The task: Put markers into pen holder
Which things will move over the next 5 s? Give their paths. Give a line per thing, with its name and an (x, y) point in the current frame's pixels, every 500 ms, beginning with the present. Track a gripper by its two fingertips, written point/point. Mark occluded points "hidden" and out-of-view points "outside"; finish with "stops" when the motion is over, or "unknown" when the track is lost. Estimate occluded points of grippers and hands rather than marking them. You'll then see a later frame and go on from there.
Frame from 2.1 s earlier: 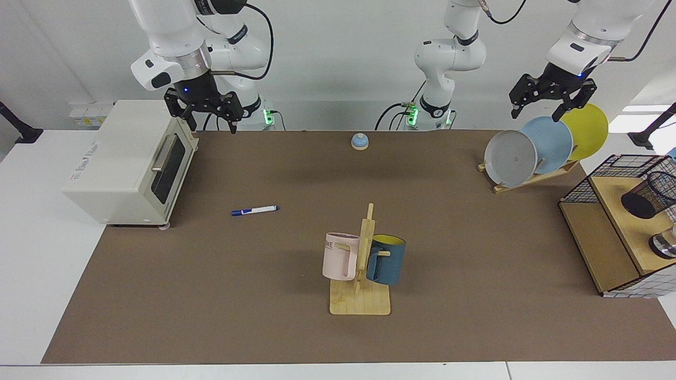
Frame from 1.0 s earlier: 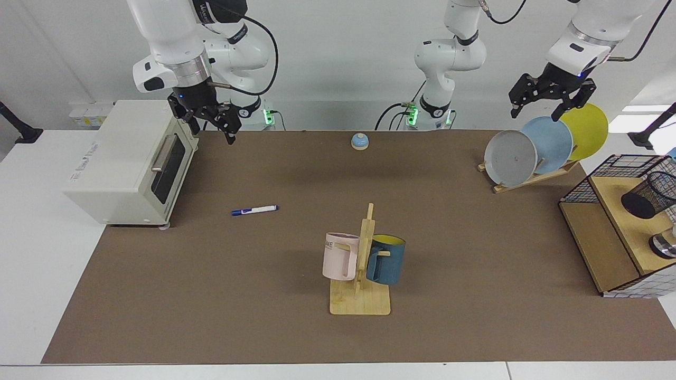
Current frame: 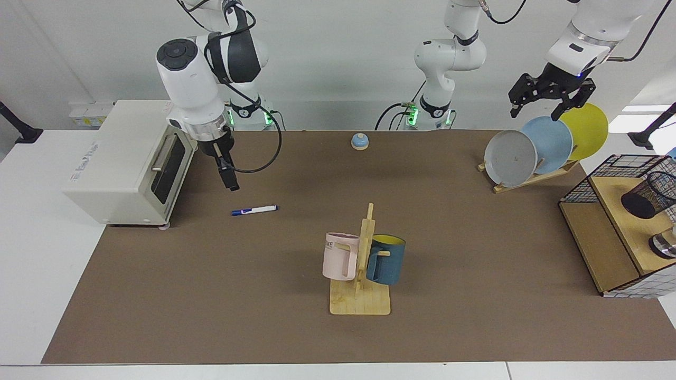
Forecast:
white marker with blue cap: (255, 210) (255, 210) (255, 210) (255, 210) (255, 210) (255, 213) (255, 215) (253, 194) (249, 159) (294, 134) (327, 123)
robot's left gripper: (514, 116)/(552, 118) (512, 113)/(550, 116) (509, 112)/(546, 115) (506, 112)/(544, 116) (500, 112)/(538, 116) (496, 112)/(534, 116) (495, 112)/(533, 116) (495, 111)/(533, 116) (495, 111)/(533, 116) (485, 111)/(522, 120) (447, 109)/(480, 129)
robot's right gripper: (229, 164)/(235, 188) (240, 181)/(242, 206) (249, 198)/(250, 222) (252, 206)/(252, 228) (252, 208)/(253, 227) (248, 214)/(248, 223) (249, 216)/(249, 220) (245, 204)/(245, 209) (241, 162)/(242, 166) (286, 135)/(287, 139) (319, 126)/(321, 129)

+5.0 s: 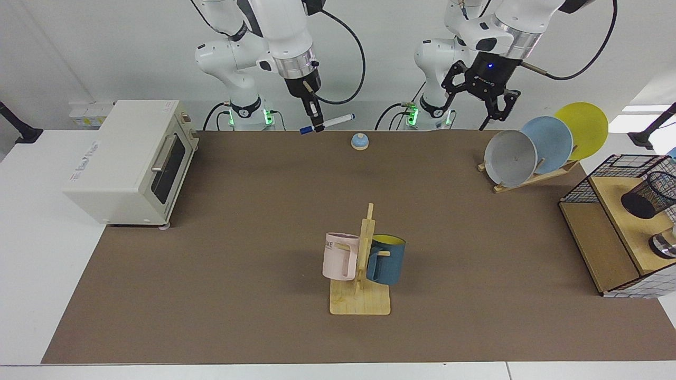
white marker with blue cap: (326, 123) (355, 119) (371, 126) (374, 127) (374, 127) (373, 128) (375, 131) (382, 133) (388, 133) (395, 134) (399, 133)
robot's left gripper: (448, 109)/(480, 128) (428, 111)/(448, 135) (403, 111)/(416, 133) (383, 113)/(393, 131) (382, 123)/(385, 128) (382, 124)/(384, 129) (385, 126)/(388, 131) (391, 127)/(394, 131) (400, 127)/(403, 132) (406, 127)/(410, 131) (411, 126)/(415, 131)
robot's right gripper: (318, 126)/(320, 130) (349, 122)/(351, 126) (363, 128)/(364, 131) (368, 128)/(369, 132) (367, 129)/(369, 133) (367, 130)/(368, 133) (327, 131)/(334, 149) (251, 125)/(277, 139) (214, 132)/(249, 136) (203, 127)/(240, 131) (195, 131)/(233, 134)

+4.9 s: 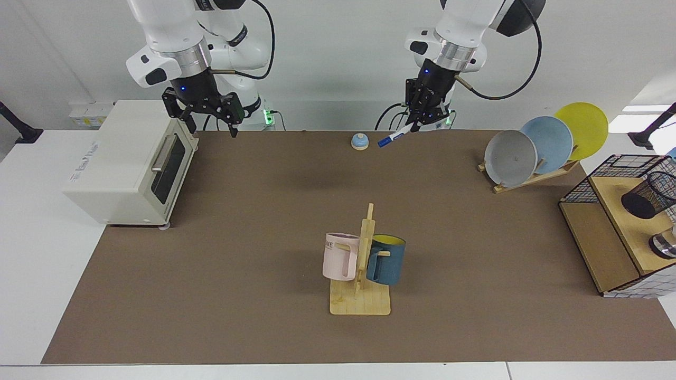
white marker with blue cap: (398, 133) (400, 133) (418, 135) (470, 139) (533, 136) (586, 132) (619, 126) (652, 124) hidden hidden hidden
robot's left gripper: (410, 126)/(414, 131) (412, 125)/(416, 130) (421, 127)/(426, 131) (480, 127)/(486, 131) (550, 121)/(556, 125) (604, 115)/(610, 118) (641, 111)/(647, 115) (671, 105)/outside outside outside outside

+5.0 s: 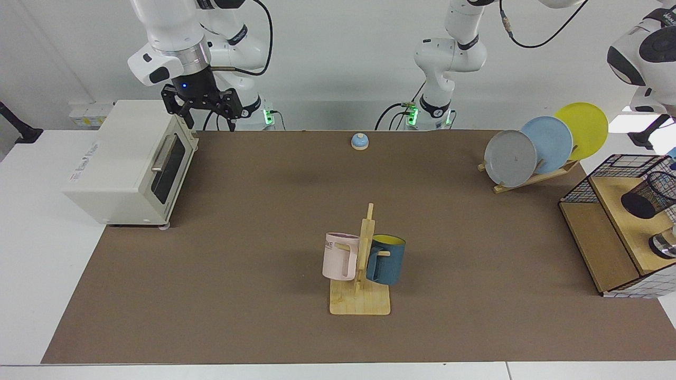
white marker with blue cap: hidden (668, 175) (661, 186) stops
robot's left gripper: outside outside outside (675, 175)/outside (675, 175)/outside (675, 174)/outside (674, 173)/outside outside outside outside (623, 112)/(662, 128)

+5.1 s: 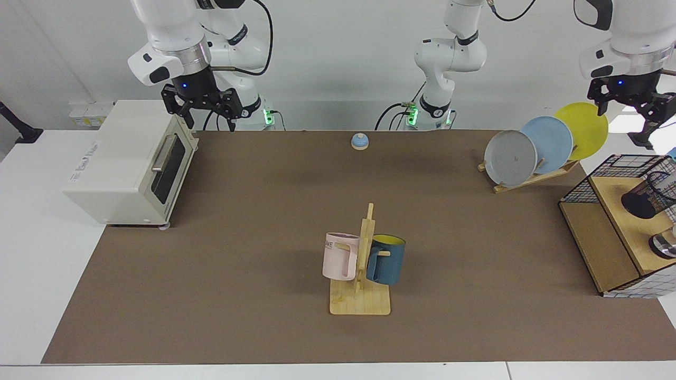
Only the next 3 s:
robot's left gripper: (604, 114)/(644, 129) (546, 118)/(585, 131) (519, 119)/(559, 128) (517, 118)/(558, 126) (517, 121)/(558, 129) stops

